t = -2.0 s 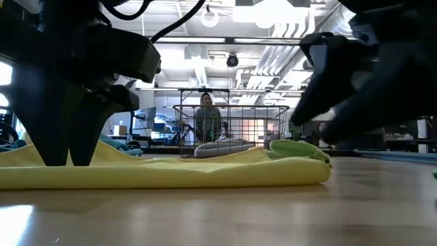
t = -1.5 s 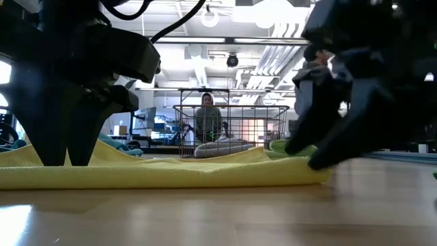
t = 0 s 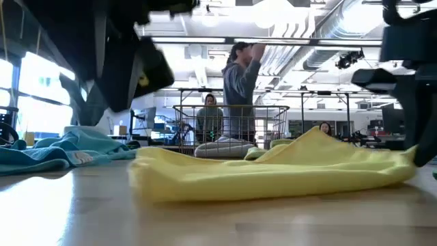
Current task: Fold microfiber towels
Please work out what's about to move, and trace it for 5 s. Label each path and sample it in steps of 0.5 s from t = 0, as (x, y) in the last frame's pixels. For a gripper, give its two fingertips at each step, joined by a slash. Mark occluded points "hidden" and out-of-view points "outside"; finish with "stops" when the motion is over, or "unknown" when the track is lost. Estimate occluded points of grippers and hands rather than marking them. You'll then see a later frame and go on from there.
yellow microfiber towel: (277, 171) (280, 169) (253, 167) (210, 167) (144, 167) (116, 170) (110, 173) (106, 176) (102, 179) (121, 174) (140, 169)
robot's left gripper: (120, 114)/(93, 89) (52, 53)/outside outside outside outside outside outside outside (32, 80)/outside (78, 163)/(41, 171) (148, 158)/(137, 163)
robot's right gripper: (415, 164)/(415, 164) (366, 102)/(366, 102) (257, 123)/(257, 123) (188, 116)/(188, 116) (139, 71)/(139, 71) (99, 95)/(98, 93) (22, 31)/(37, 28) (200, 42)/(186, 44) (260, 158)/(240, 142) (232, 171)/(225, 158) (247, 135)/(241, 126)

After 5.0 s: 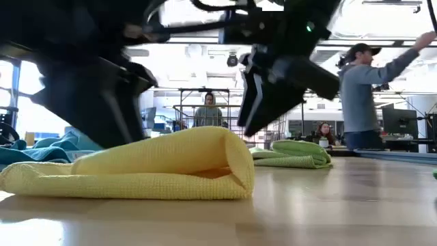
yellow microfiber towel: (140, 169) (137, 169) (135, 169) (134, 169) (133, 170) (131, 172) (133, 172) (130, 173) (121, 176) (141, 143) (172, 116)
robot's left gripper: (148, 158)/(137, 163) (139, 139)/(116, 141) (142, 119)/(113, 119) (128, 153)/(54, 166) (124, 177)/(56, 208) (128, 183)/(68, 216) (147, 110)/(87, 139) (124, 189)/(59, 228) (105, 207)/(75, 224) (119, 163)/(117, 164) (173, 85)/(172, 85)
robot's right gripper: (247, 135)/(241, 126) (271, 117)/(261, 110) (237, 83)/(231, 87) (229, 115)/(225, 116) (216, 142)/(214, 137) (213, 147)/(210, 143) (211, 146)/(208, 147) (216, 150)/(212, 152) (221, 156)/(215, 157) (221, 136)/(211, 135) (200, 67)/(199, 60)

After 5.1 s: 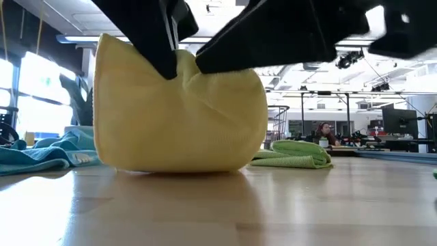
yellow microfiber towel: (179, 111) (191, 108) (192, 112) (199, 112) (212, 105) (225, 95) (235, 89) (226, 93) (214, 85) (207, 66) (210, 59)
robot's left gripper: (174, 84)/(174, 83) (181, 83)/(181, 83) (183, 82)/(183, 81) (191, 88)/(190, 88) (197, 68)/(197, 67) (208, 61)/(208, 61) (216, 46)/(216, 45) (215, 45)/(215, 45) (209, 37)/(209, 37) (209, 4)/(209, 4) (212, 6)/(212, 5)
robot's right gripper: (200, 62)/(200, 56) (181, 16)/(192, 25) (182, 42)/(193, 53) (214, 57)/(222, 69) outside/(273, 4) outside (248, 22)/(245, 50) (299, 57)/(283, 78) (287, 68)/(286, 68) (250, 33)/(250, 33) (230, 36)/(230, 36)

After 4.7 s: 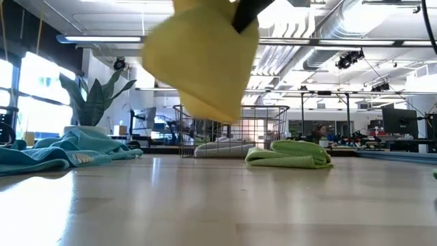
yellow microfiber towel: (203, 58) (215, 60) (234, 84) (233, 102) (235, 113) (246, 113) (255, 114) (253, 123) (247, 131) (242, 133) (239, 133)
robot's left gripper: outside (219, 18)/(219, 18) (233, 55)/(233, 55) (227, 71)/(227, 71) (226, 87)/(226, 87) (239, 77)/(239, 77) (263, 82)/(263, 82) (260, 92)/(261, 92) (241, 108)/(242, 108) (226, 115)/(227, 115) (223, 115)/(224, 116)
robot's right gripper: (238, 38)/(238, 38) (235, 45)/(235, 45) (251, 67)/(251, 67) (244, 87)/(244, 87) (243, 94)/(243, 94) (250, 95)/(250, 95) (262, 98)/(262, 98) (249, 107)/(249, 107) (237, 117)/(236, 116) (228, 117)/(223, 115) (229, 122)/(221, 119)

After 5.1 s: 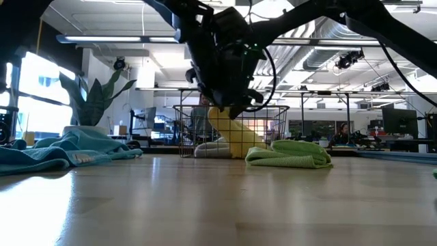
yellow microfiber towel: (238, 133) (237, 133) (234, 133) (227, 145) stops
robot's left gripper: (220, 112)/(221, 113) (223, 114)/(224, 115) (212, 113)/(216, 116) (198, 109)/(203, 116) (199, 101)/(202, 107) (211, 88)/(212, 92) (179, 43)/(179, 43) (155, 36)/(154, 32) (148, 24)/(145, 18) (153, 23)/(150, 18) (159, 21)/(156, 17)
robot's right gripper: (228, 121)/(220, 118) (229, 121)/(221, 119) (228, 122)/(220, 119) (233, 114)/(226, 111) (249, 84)/(246, 88) (271, 60)/(268, 69) (297, 34)/(291, 48) (402, 107)/(397, 116) outside outside outside

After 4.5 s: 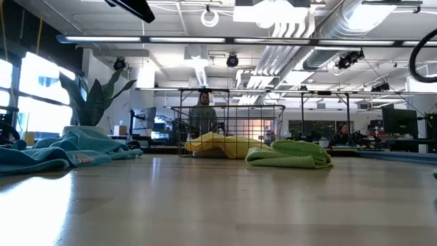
dark green microfiber towel: (435, 175) (435, 175) (435, 175) (435, 175) (423, 151) (401, 108) (376, 113) (352, 126) (338, 130) (336, 130) (334, 130)
robot's left gripper: (153, 23)/(150, 18) (159, 21)/(156, 17) (160, 21)/(158, 18) (167, 17)/(166, 14) outside outside outside (290, 9)/outside (275, 45)/(297, 39) (258, 91)/(276, 89) (256, 115)/(269, 119)

